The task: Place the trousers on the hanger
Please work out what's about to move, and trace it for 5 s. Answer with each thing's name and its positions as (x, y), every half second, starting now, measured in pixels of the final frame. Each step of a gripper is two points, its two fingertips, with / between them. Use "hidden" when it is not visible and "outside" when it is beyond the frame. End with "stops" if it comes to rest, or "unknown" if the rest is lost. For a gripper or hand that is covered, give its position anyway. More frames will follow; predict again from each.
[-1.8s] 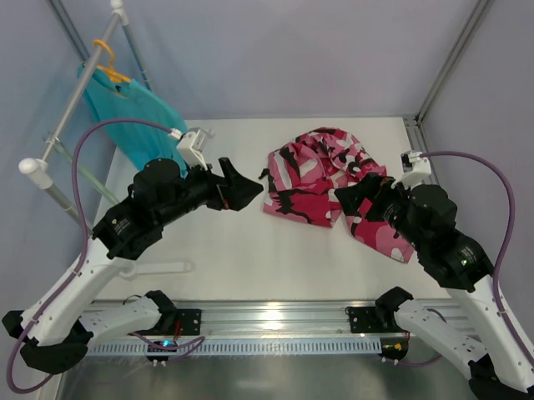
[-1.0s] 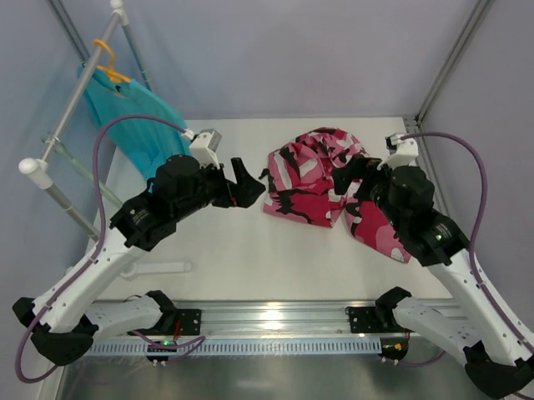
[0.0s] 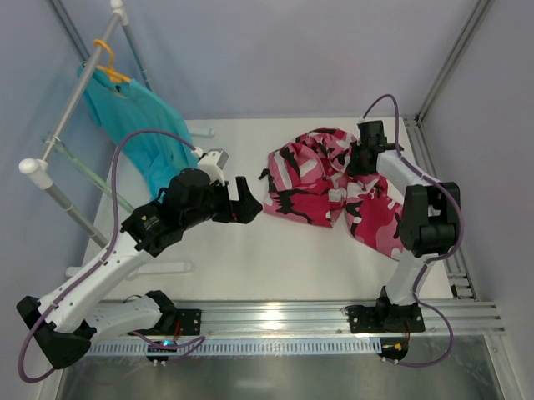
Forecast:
pink camouflage trousers: (335, 188) (335, 188) (335, 188) (336, 190) (338, 201) (337, 204) (337, 204) (336, 204) (329, 189) (323, 188) (321, 190)
robot's left gripper: (233, 203)/(261, 206) (227, 200)/(256, 203) (232, 201)/(261, 204) (233, 202)/(262, 205) (237, 205)/(266, 207) (250, 195)/(278, 196) (286, 199)/(310, 199) (311, 201)/(311, 201) (252, 150)/(252, 150) (232, 164)/(245, 165) (262, 196)/(282, 199)
robot's right gripper: (351, 173)/(352, 173) (320, 186)/(320, 186) (351, 167)/(366, 171) (354, 180)/(354, 180) (300, 201)/(307, 202) (350, 178)/(364, 184) (376, 174)/(391, 186) (374, 189)/(375, 190) (414, 139)/(414, 139) (399, 160)/(399, 161) (392, 152)/(403, 159)

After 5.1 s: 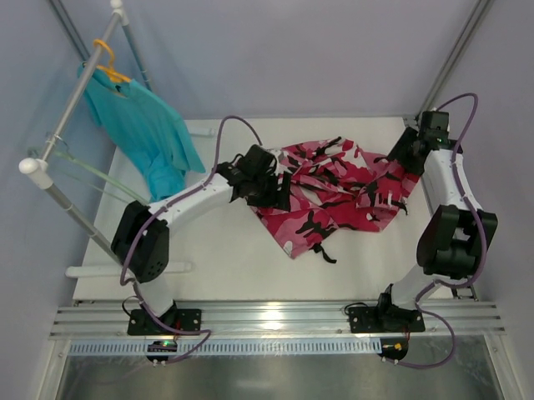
pink camouflage trousers: (321, 190) (318, 190) (317, 190) (317, 190) (319, 190) (318, 190) (319, 188) (309, 188) (309, 191) (309, 196) (304, 202)
robot's left gripper: (269, 207)/(290, 210) (296, 238)/(317, 245) (297, 241)/(297, 241) (248, 200)/(248, 200) (294, 207)/(317, 211) (300, 215)/(323, 214) (311, 209)/(332, 203) (296, 214)/(296, 214) (266, 206)/(267, 206) (247, 220)/(248, 220) (250, 194)/(272, 192)
robot's right gripper: (390, 160)/(405, 169) (374, 180)/(388, 191) (366, 199)/(378, 211) (389, 202)/(389, 202) (395, 198)/(395, 198) (387, 203)/(387, 203) (385, 202)/(385, 202) (385, 203)/(385, 203) (405, 186)/(405, 186) (409, 166)/(409, 166) (395, 164)/(409, 174)

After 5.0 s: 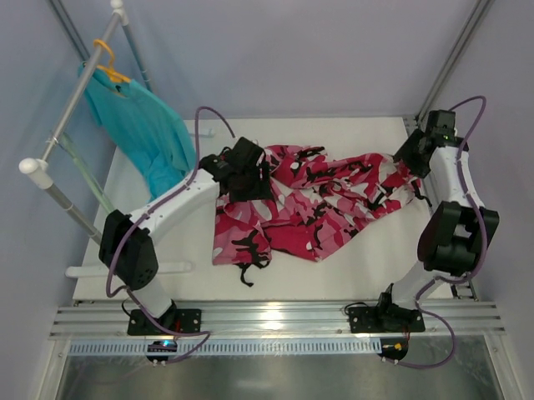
pink camouflage trousers: (304, 202) (304, 202) (304, 202) (303, 204) (301, 208) (302, 208) (302, 208) (302, 208) (302, 206) (314, 210) (320, 213)
robot's left gripper: (248, 199)/(269, 198) (255, 181)/(276, 183) (246, 185)/(260, 187) (236, 186)/(251, 188) (232, 173)/(251, 174) (239, 192)/(259, 191) (238, 202)/(258, 200) (238, 202)/(257, 200) (232, 202)/(252, 199) (232, 204)/(253, 202) (234, 217)/(255, 215)
robot's right gripper: (396, 162)/(409, 172) (358, 199)/(371, 208) (359, 215)/(359, 215) (376, 214)/(376, 214) (409, 149)/(409, 149) (378, 189)/(388, 199) (373, 213)/(378, 231) (362, 223)/(363, 235) (378, 211)/(378, 211) (415, 163)/(415, 163) (416, 164)/(416, 164)

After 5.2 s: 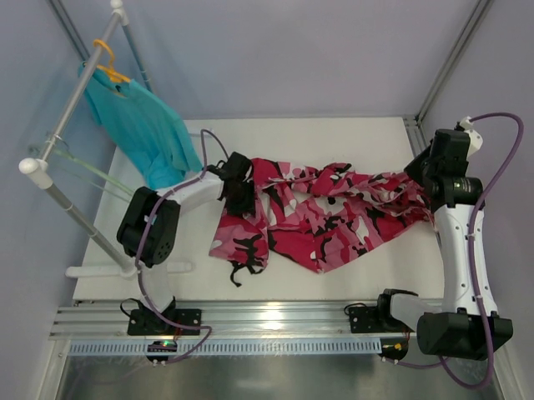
pink camouflage trousers: (320, 213) (326, 208) (325, 203) (330, 204) (333, 205) (338, 205) (342, 206) (347, 204) (355, 201) (354, 208) (357, 219)
robot's left gripper: (244, 217)/(255, 215) (241, 128)/(241, 128) (224, 124)/(226, 124) (226, 147)/(247, 145) (270, 192)/(292, 185) (293, 188)/(312, 173) (297, 188)/(314, 171) (294, 176)/(294, 176) (275, 131)/(276, 131) (268, 147)/(268, 147) (302, 186)/(311, 184)
robot's right gripper: (413, 167)/(413, 167) (425, 170)/(425, 170) (410, 179)/(410, 179) (422, 162)/(422, 162) (416, 160)/(416, 160) (421, 157)/(421, 157) (430, 148)/(430, 148) (431, 151)/(431, 151) (471, 135)/(471, 135) (480, 161)/(480, 161) (494, 167)/(494, 167)

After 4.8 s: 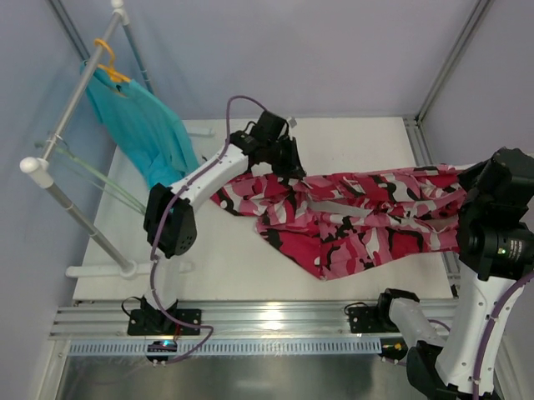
pink camouflage trousers: (356, 217) (355, 221) (351, 223) (351, 223) (353, 221) (364, 215) (377, 227) (369, 211) (363, 195) (362, 188) (367, 191)
robot's left gripper: (303, 177)/(305, 177) (239, 174)/(260, 168) (202, 196)/(220, 185) (203, 203)/(218, 189) (211, 194)/(211, 194) (187, 122)/(187, 122) (195, 96)/(195, 96) (201, 138)/(201, 138) (191, 124)/(191, 124) (196, 118)/(197, 117) (200, 141)/(216, 132)
robot's right gripper: (486, 165)/(486, 165) (491, 169)/(491, 169) (477, 169)/(477, 169) (469, 170)/(469, 170) (469, 169)/(469, 169) (524, 165)/(524, 165) (529, 132)/(529, 132) (447, 148)/(447, 148) (439, 134)/(439, 134) (429, 121)/(430, 122) (385, 109)/(394, 116)

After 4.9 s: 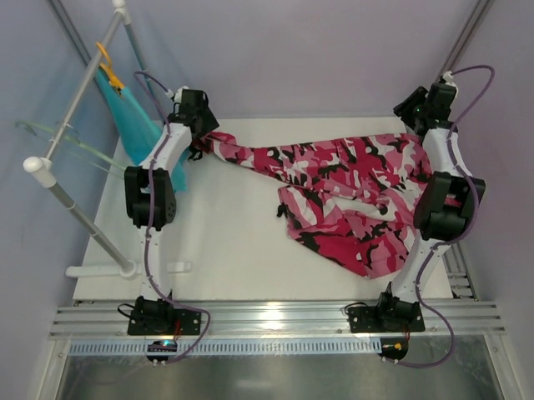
pink camouflage trousers: (367, 191) (367, 191) (367, 191) (367, 191) (367, 192) (364, 192) (361, 198) (358, 209) stops
robot's left gripper: (199, 136)/(214, 127) (209, 162)/(227, 156) (217, 184)/(236, 178) (199, 179)/(220, 172) (188, 182)/(209, 174) (180, 182)/(202, 172) (171, 179)/(193, 169) (171, 179)/(193, 170) (173, 187)/(195, 178) (173, 189)/(195, 180) (170, 185)/(193, 176)
robot's right gripper: (395, 110)/(403, 117) (319, 169)/(330, 170) (291, 212)/(302, 210) (289, 213)/(289, 213) (278, 193)/(278, 193) (257, 178)/(257, 178) (218, 239)/(218, 239) (189, 297)/(199, 290) (260, 229)/(277, 233) (287, 239)/(302, 246) (288, 246)/(299, 251)

